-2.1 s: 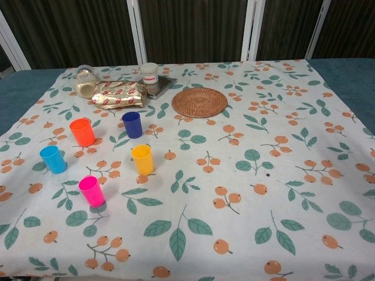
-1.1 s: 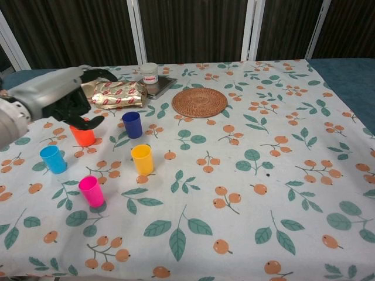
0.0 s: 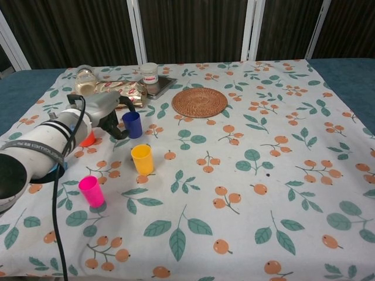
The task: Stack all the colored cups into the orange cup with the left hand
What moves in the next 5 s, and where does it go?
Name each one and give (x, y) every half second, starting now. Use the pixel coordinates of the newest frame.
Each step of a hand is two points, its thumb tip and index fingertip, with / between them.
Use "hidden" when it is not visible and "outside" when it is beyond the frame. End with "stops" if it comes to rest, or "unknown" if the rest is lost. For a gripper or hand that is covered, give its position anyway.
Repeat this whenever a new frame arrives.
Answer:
dark blue cup: (132, 125) (132, 124) (126, 114) (98, 104) (79, 116) (81, 127) hidden hidden (83, 132) stops
yellow cup: (143, 160) (143, 160) (143, 160) (143, 160) (143, 160) (143, 160) (143, 160) (143, 160) (143, 160) (136, 143) (108, 112)
five-fingered robot hand: (128, 132)/(134, 113) (133, 134)/(137, 114) (128, 123)/(131, 102) (99, 114)/(103, 93) (79, 124)/(85, 105) (90, 127)/(100, 94) (123, 145)/(136, 105) (140, 161)/(152, 132) (141, 165)/(150, 147) (136, 148)/(143, 131) (109, 117)/(114, 100)

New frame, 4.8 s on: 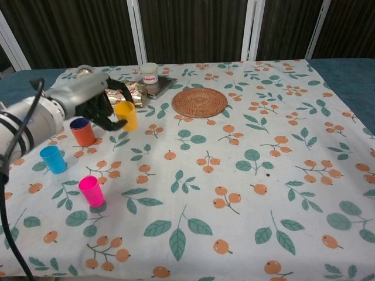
yellow cup: (126, 116) (81, 106) (77, 115) (79, 125) (81, 129) stops
light blue cup: (53, 159) (53, 159) (53, 159) (53, 159) (53, 159) (53, 159) (52, 157) (58, 139) (88, 102) (79, 105) (80, 120)
five-fingered robot hand: (127, 121)/(132, 104) (82, 109)/(87, 94) (77, 120)/(82, 105) (78, 129)/(87, 98) (65, 151)/(80, 118) (54, 165)/(67, 144) (53, 162)/(61, 149) (61, 142)/(66, 132) (93, 105)/(96, 95) (83, 108)/(86, 99) (82, 116)/(89, 93)

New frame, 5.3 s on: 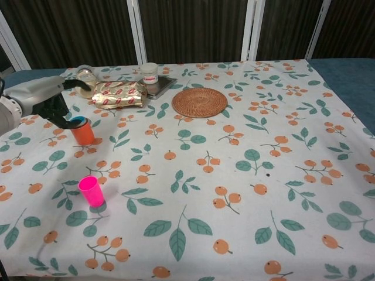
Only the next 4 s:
pink cup: (91, 191) (91, 191) (91, 191) (91, 191) (91, 192) (89, 186) (75, 131) (70, 102) (73, 112)
five-fingered robot hand: (81, 121)/(91, 90) (80, 143)/(100, 93) (49, 205)/(80, 144) (76, 208)/(98, 167) (86, 206)/(101, 183) (88, 196)/(99, 180) (78, 138)/(84, 126) (73, 107)/(77, 97) (77, 116)/(80, 107)

